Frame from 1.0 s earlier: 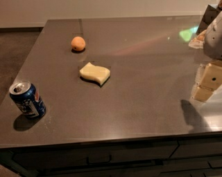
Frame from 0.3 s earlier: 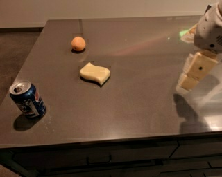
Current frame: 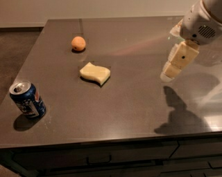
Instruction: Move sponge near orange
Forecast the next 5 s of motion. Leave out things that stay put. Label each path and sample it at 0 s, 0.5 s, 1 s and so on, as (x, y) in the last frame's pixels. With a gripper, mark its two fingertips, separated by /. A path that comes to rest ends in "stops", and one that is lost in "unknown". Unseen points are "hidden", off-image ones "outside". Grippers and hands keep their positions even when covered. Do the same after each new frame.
yellow sponge: (95, 74) (95, 74) (95, 74) (95, 74) (95, 74) (95, 74) (95, 74) (95, 73) (96, 68) (94, 63) (89, 56)
robot gripper: (165, 79)/(171, 33) (140, 64)/(154, 24) (121, 55)/(139, 20) (107, 52)/(127, 21) (100, 58)/(119, 27) (95, 65)/(111, 35) (94, 74)/(107, 44) (94, 78)/(104, 53) (97, 73)/(101, 63) (96, 67)/(99, 58) (90, 60)/(93, 51)

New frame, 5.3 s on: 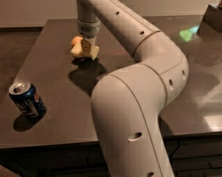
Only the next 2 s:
robot gripper: (86, 56)/(90, 47) (88, 57)/(91, 48) (90, 57)/(93, 49) (87, 61)/(92, 44) (84, 64)/(92, 39)

